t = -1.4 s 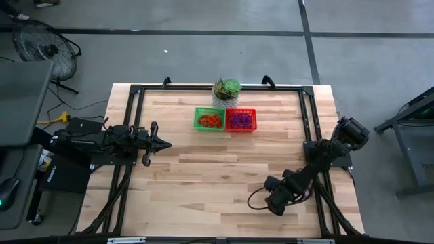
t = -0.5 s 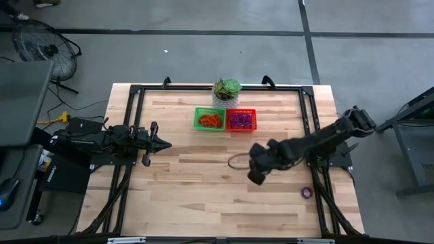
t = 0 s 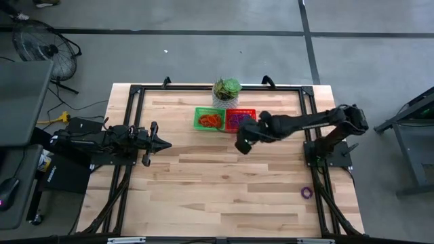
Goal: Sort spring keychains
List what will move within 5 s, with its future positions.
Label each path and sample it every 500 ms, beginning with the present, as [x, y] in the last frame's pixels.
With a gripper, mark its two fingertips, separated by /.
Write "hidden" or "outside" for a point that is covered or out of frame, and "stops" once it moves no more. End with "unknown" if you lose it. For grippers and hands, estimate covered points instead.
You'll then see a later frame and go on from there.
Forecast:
robot's right gripper: [247, 131]/[247, 131] [248, 118]/[248, 118] [247, 118]/[248, 117] [245, 121]/[250, 118] [259, 132]/[265, 127] [276, 168]/[282, 164] [287, 185]/[293, 182] [300, 193]/[306, 190] [301, 197]/[307, 194] [298, 197]/[304, 194] [300, 195]/[300, 195]

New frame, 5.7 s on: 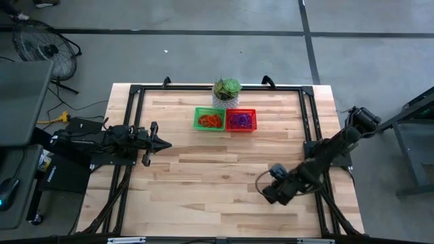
purple spring keychain: hidden [259, 167] hidden hidden hidden hidden hidden hidden [239, 122] stops
robot's right gripper: [274, 190]/[274, 190] [250, 164]/[250, 164] [243, 139]/[243, 138] [241, 123]/[241, 123] [241, 121]/[241, 121] [242, 121]/[242, 118] [239, 127]/[240, 122] [246, 147]/[245, 142] [261, 159]/[261, 153] [270, 157]/[269, 151] [278, 149]/[277, 143]

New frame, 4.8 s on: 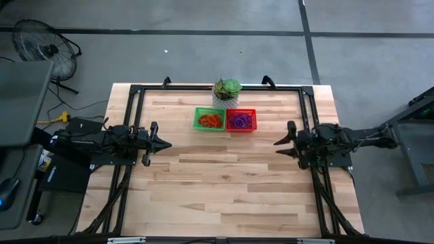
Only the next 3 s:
robot's right gripper: [275, 152]/[273, 146] [278, 150]/[276, 144] [274, 148]/[273, 141] [272, 144]/[271, 138] stops

